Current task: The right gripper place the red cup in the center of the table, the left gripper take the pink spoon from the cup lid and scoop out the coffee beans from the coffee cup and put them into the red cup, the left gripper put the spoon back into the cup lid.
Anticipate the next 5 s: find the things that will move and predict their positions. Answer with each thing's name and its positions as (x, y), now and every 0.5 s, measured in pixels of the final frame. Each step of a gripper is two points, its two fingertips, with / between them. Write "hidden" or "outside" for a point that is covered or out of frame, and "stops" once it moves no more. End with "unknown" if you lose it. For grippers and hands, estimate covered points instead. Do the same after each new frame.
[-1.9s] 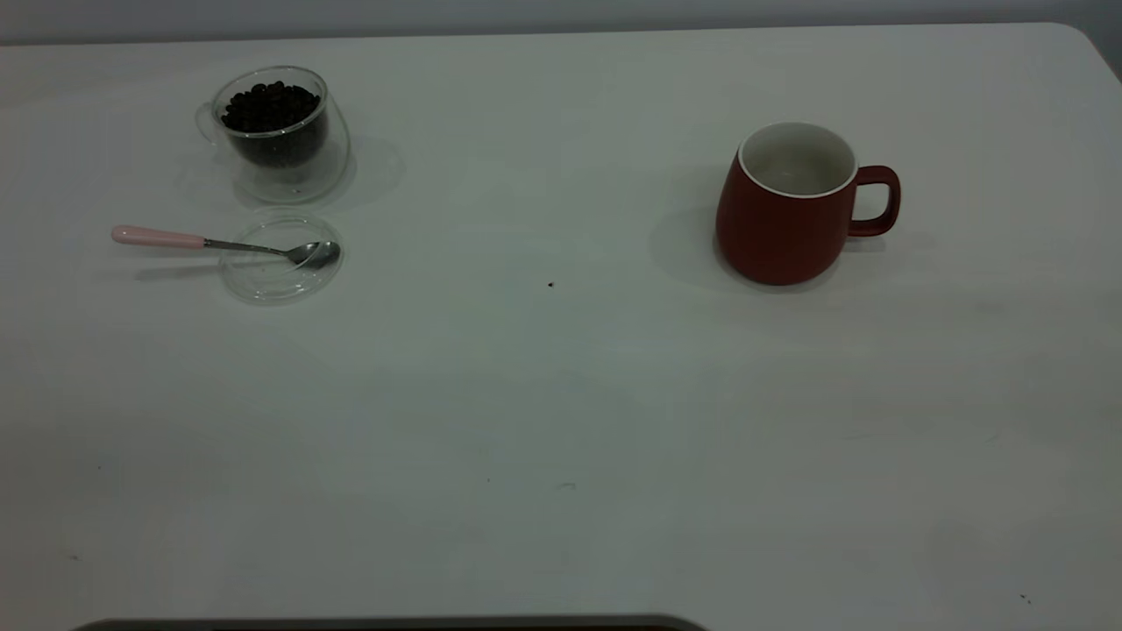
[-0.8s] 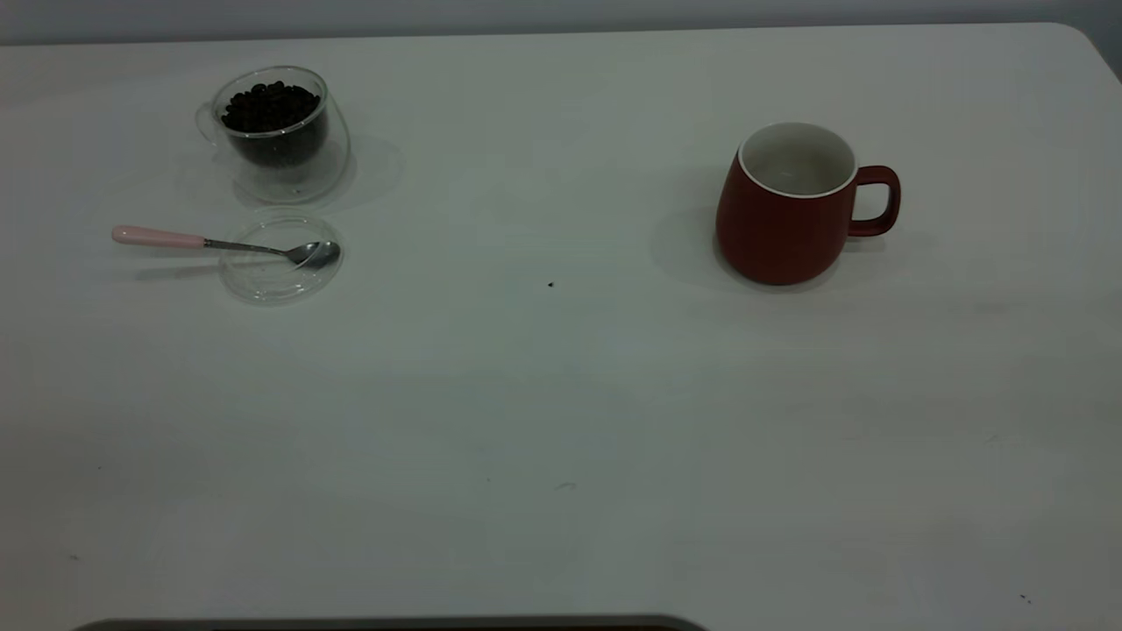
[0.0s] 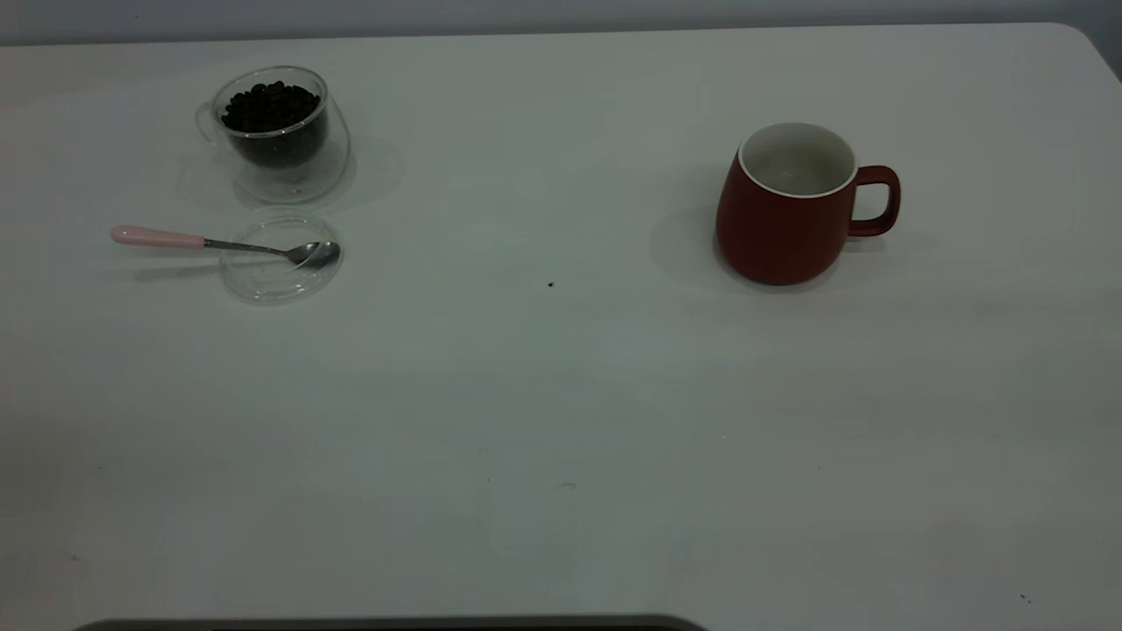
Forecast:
red cup: (798, 203) (798, 203) (798, 203) (798, 203) (798, 203) (752, 193) (648, 175) (580, 163) stops
robot's right gripper: outside outside outside (984, 146)/(1028, 98) (909, 212)/(920, 155) (824, 214)/(837, 159) (644, 162)/(664, 105) (586, 148)/(605, 91) outside outside outside

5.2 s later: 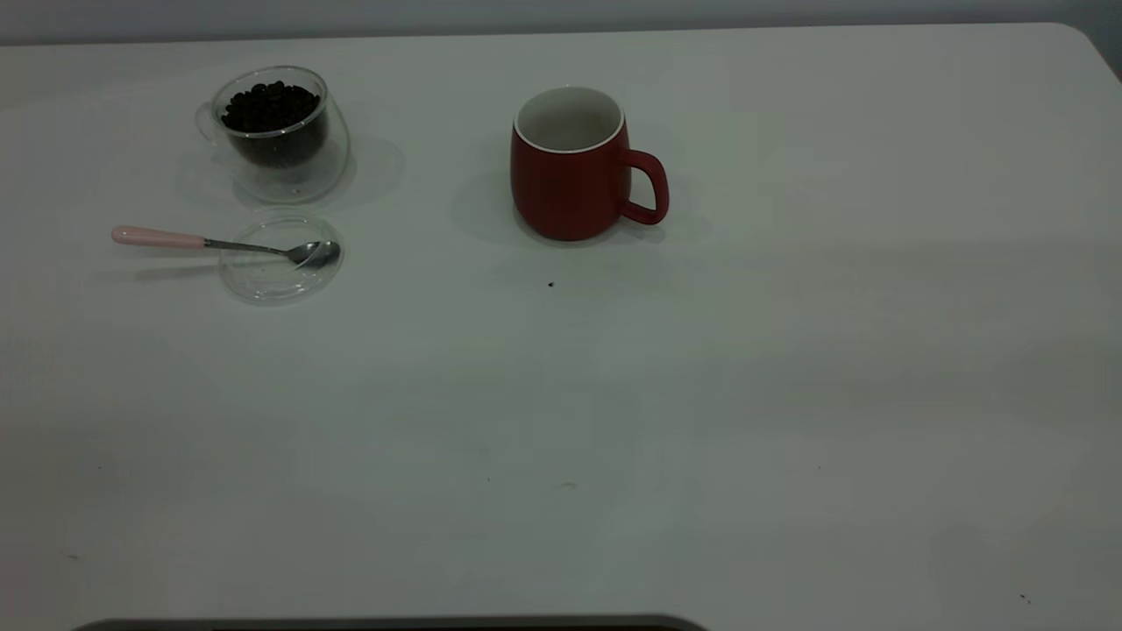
robot's left gripper: outside outside outside outside outside outside outside outside/(19, 190) (48, 234)/(87, 196) (99, 268)/(132, 232) (145, 264)/(172, 229)

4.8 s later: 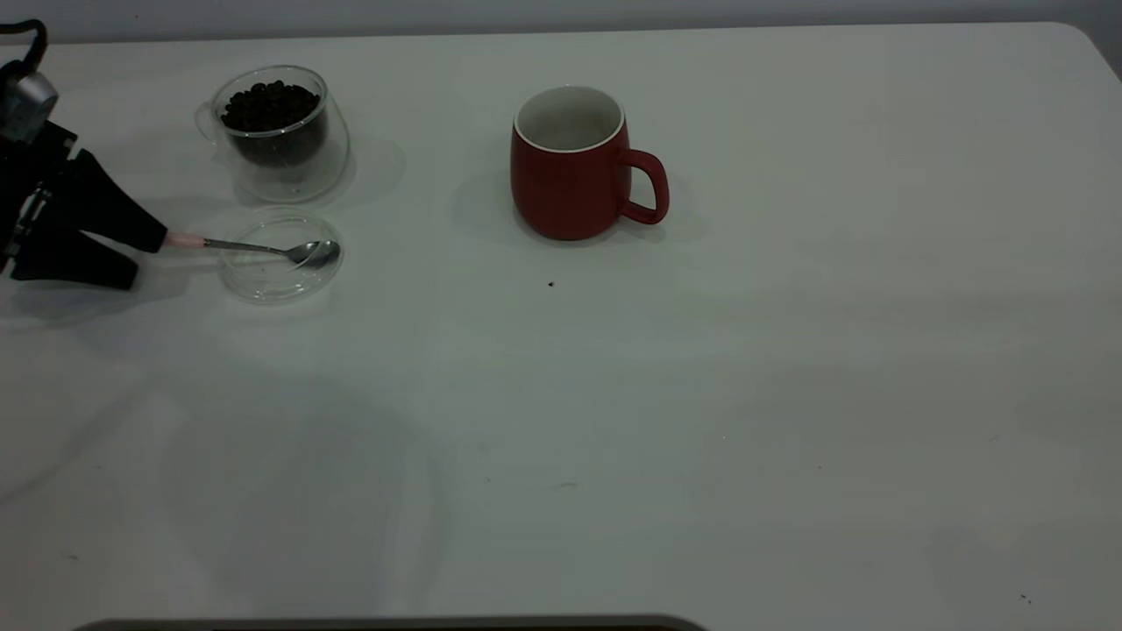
pink-handled spoon: (226, 245) (226, 245) (231, 242) (225, 237) (198, 177) (192, 127) (228, 80) (193, 86) (158, 91) (167, 90) (185, 100)
robot's left gripper: (129, 276)/(158, 240) (160, 260)/(185, 225) (168, 251)/(176, 237) (165, 238)/(169, 229) (134, 173)/(138, 164) (125, 128)/(130, 118) (149, 30)/(153, 21) (36, 30)/(40, 20) (92, 81)/(97, 73) (106, 78)/(110, 70) (132, 110)/(135, 102)

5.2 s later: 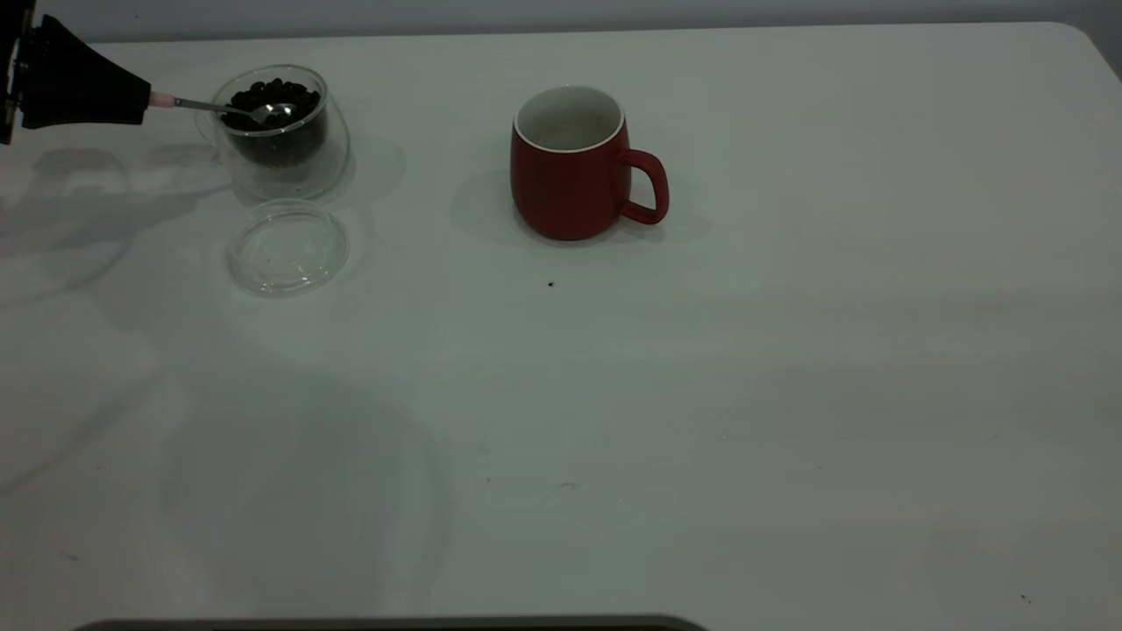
pink-handled spoon: (193, 105) (194, 104) (183, 95) (163, 82) (200, 65) (288, 61) (375, 58) (429, 62) (460, 72) (481, 78) (458, 75)
spoonful of coffee beans: (280, 110) (283, 113) (275, 105) (259, 89) (296, 70) (383, 69) (470, 69) (522, 80) (551, 98) (570, 110) hidden
robot's left gripper: (137, 107)/(140, 98) (137, 106)/(141, 94) (140, 99)/(143, 87) (105, 94)/(107, 81) (114, 71)/(116, 57) (193, 51)/(195, 37) (324, 52)/(327, 38) (415, 64)/(418, 51) (434, 71)/(438, 61) (438, 73)/(441, 69) (423, 63)/(426, 58)

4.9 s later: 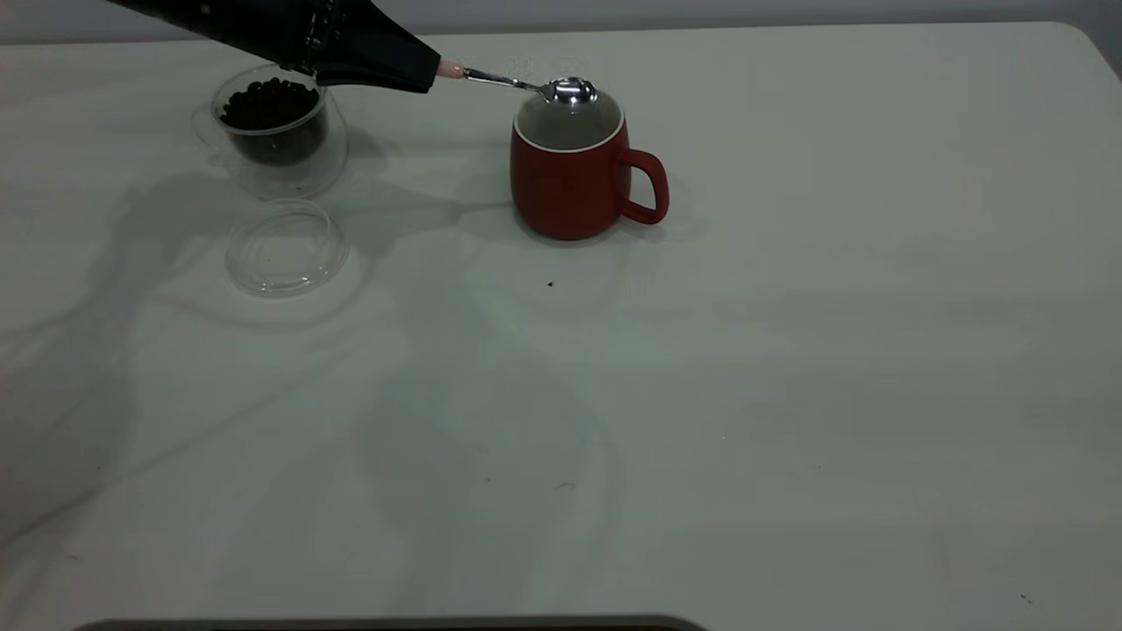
pink-handled spoon: (482, 77) (334, 64) (186, 51) (141, 128) (214, 196) (223, 207) (191, 216) (215, 226) (231, 233) (237, 237) (242, 240)
robot's left gripper: (436, 72)/(439, 68) outside outside (62, 133)/(68, 123) (159, 203)/(164, 195) (171, 204)/(174, 195) (127, 217)/(131, 209) (154, 228)/(159, 221) (177, 247)/(182, 238) (169, 266)/(190, 233) (117, 217)/(136, 174)

